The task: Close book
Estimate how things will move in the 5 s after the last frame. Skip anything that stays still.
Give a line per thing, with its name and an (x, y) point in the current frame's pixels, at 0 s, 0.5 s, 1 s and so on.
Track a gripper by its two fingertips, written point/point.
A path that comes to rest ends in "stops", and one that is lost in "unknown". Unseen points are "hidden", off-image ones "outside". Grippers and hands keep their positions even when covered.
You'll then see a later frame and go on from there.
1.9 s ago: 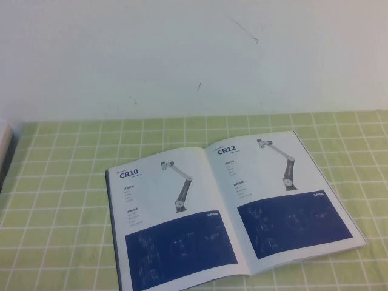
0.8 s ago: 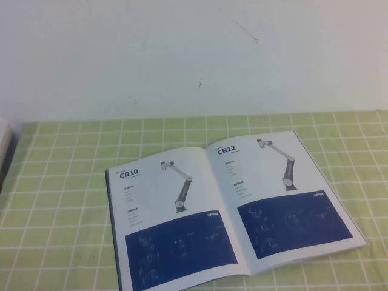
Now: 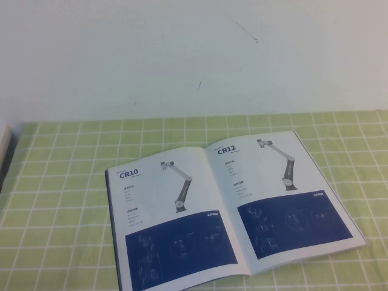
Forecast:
left gripper: outside outside outside (64, 223)/(64, 235) (82, 217)/(81, 227) (136, 235)/(133, 242) (139, 233)/(137, 241) (145, 215)/(143, 222) (143, 216)/(141, 224) (147, 213)/(146, 221) (170, 198)/(169, 206)
right gripper: outside outside outside outside (299, 179)/(307, 195) (294, 213)/(298, 220) (290, 213)/(295, 221) stops

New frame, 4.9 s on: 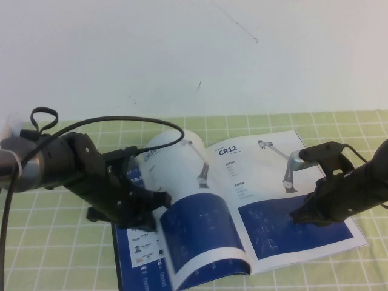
left gripper: (170, 197)/(169, 204) (173, 203)/(172, 211) (177, 210)/(175, 218) (175, 214)/(172, 222) (163, 214)/(161, 223) (151, 215)/(150, 223) (152, 212)/(150, 219) (156, 207)/(153, 215) (159, 202)/(157, 210) (151, 209)/(149, 218) (152, 213)/(150, 222)
right gripper: (290, 214)/(295, 222) (290, 208)/(298, 218) (291, 201)/(301, 214) (291, 203)/(301, 216) (291, 217)/(299, 227) (290, 230)/(296, 238) (293, 228)/(299, 236) (297, 222)/(302, 229) (301, 216)/(305, 223) (300, 217)/(305, 225) (298, 218)/(304, 228)

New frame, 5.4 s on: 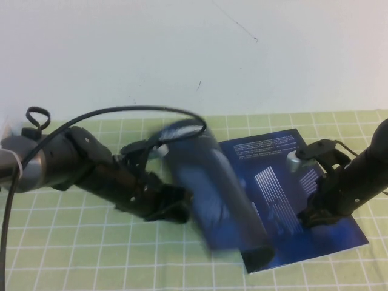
blue robot catalog book: (261, 198) (284, 194) (287, 197) stops
left gripper: (192, 195)/(189, 205) (208, 179)/(205, 187) (114, 173)/(110, 183) outside outside outside outside outside outside outside outside

